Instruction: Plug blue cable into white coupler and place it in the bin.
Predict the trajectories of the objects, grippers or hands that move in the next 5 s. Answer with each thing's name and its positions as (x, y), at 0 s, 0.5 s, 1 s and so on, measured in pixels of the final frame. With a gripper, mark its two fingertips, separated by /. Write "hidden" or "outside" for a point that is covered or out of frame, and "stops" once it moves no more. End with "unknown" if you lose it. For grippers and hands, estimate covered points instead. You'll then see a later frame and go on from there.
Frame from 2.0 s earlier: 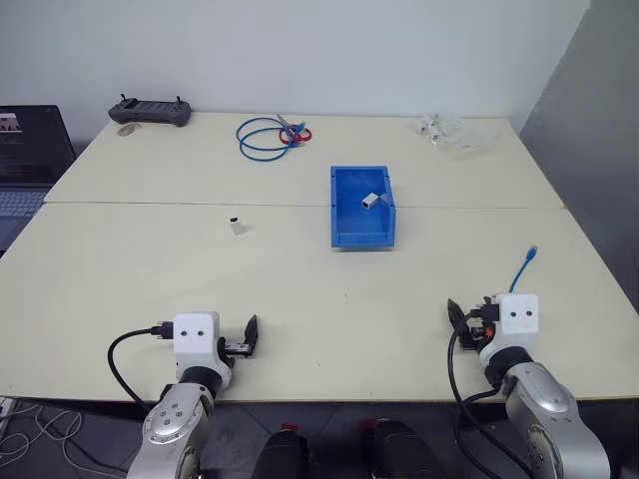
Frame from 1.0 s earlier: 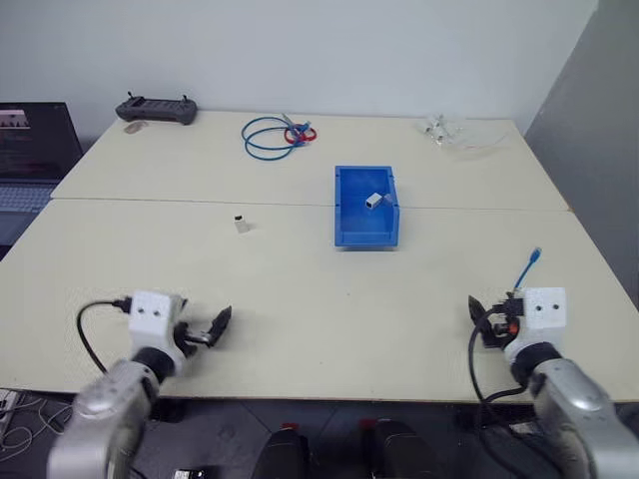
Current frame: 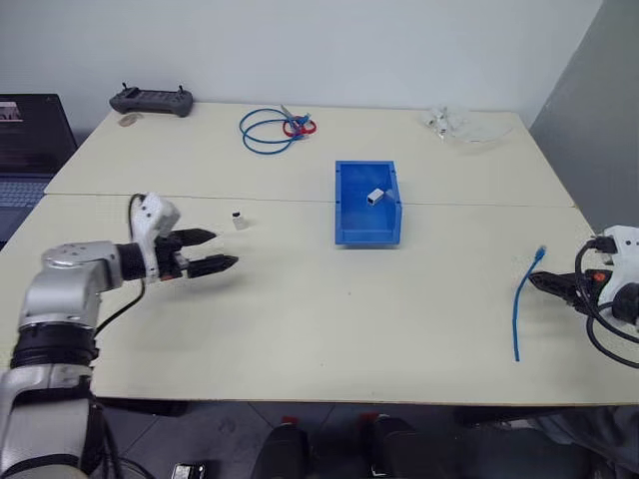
short blue cable: (518, 294) (517, 294) (515, 294) (527, 298) (416, 303) (371, 309) (371, 309) (377, 300) (391, 275) (406, 251) (413, 256)
left gripper: (217, 235)/(240, 258) (370, 188)/(378, 231) (403, 198)/(406, 242) (377, 206)/(379, 249) (269, 295)/(297, 324) (242, 314)/(276, 341) (289, 292)/(303, 328) (321, 300)/(320, 336) (330, 291)/(330, 314) (340, 283)/(340, 292) (352, 287)/(353, 291)
right gripper: (528, 277)/(540, 271) (521, 255)/(546, 250) (515, 263)/(540, 258) (499, 261)/(506, 258) (391, 294)/(394, 290) (353, 318)/(356, 300) (391, 331)/(403, 294) (423, 336)/(442, 304) (408, 330)/(423, 302) (393, 324)/(405, 301) (371, 301)/(378, 288)

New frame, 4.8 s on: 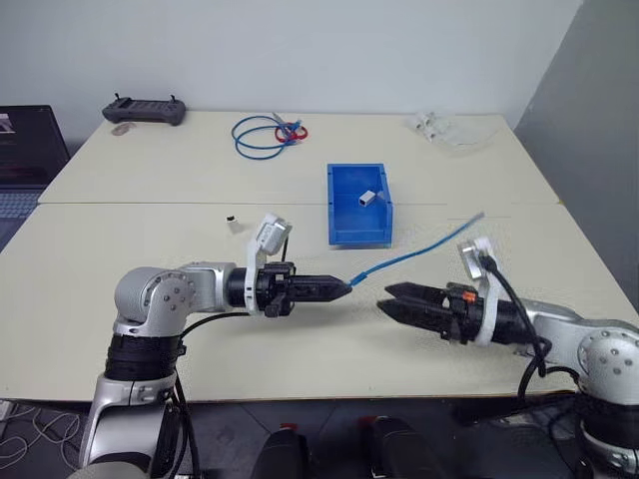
short blue cable: (412, 254) (415, 257) (416, 258) (413, 253) (418, 243) (441, 227) (450, 224) (460, 221) (461, 210) (437, 225) (424, 234)
white coupler: (234, 225) (235, 223) (237, 223) (237, 223) (240, 222) hidden hidden hidden (310, 268) (353, 292) (361, 301)
left gripper: (350, 286)/(352, 289) (353, 289)/(355, 293) (356, 290)/(357, 294) (357, 287)/(359, 293) (316, 286)/(329, 309) (216, 229)/(268, 227) (222, 224)/(259, 223) (228, 220)/(251, 220) (291, 253)/(302, 261) (356, 287)/(363, 303) (365, 295)/(371, 313)
right gripper: (376, 303)/(384, 288) (363, 298)/(368, 286) (352, 291)/(356, 283) (354, 282)/(356, 278) (360, 269)/(361, 266) (375, 247)/(377, 244) (382, 244)/(384, 241) (390, 241)/(392, 238) (385, 251)/(388, 246) (371, 282)/(374, 276) (363, 293)/(366, 286)

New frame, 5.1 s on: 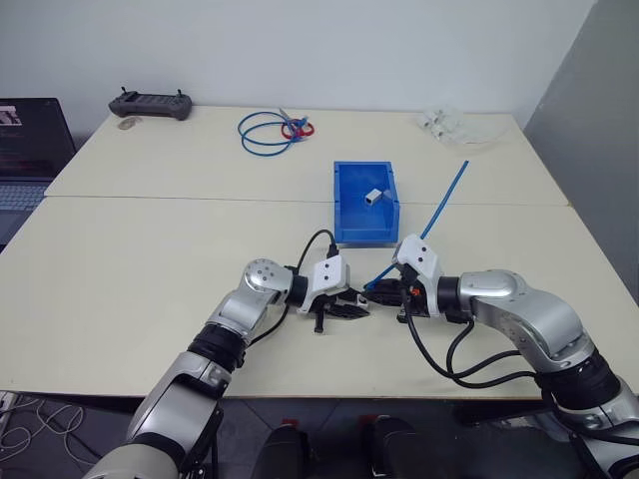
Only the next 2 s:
short blue cable: (422, 236) (414, 239) (402, 239) (391, 241) (401, 239)
left gripper: (364, 295)/(370, 313) (363, 297)/(369, 315) (359, 298)/(365, 316) (356, 301)/(363, 319) (341, 289)/(345, 314)
right gripper: (361, 294)/(364, 286) (358, 298)/(361, 290) (353, 300)/(356, 291) stops

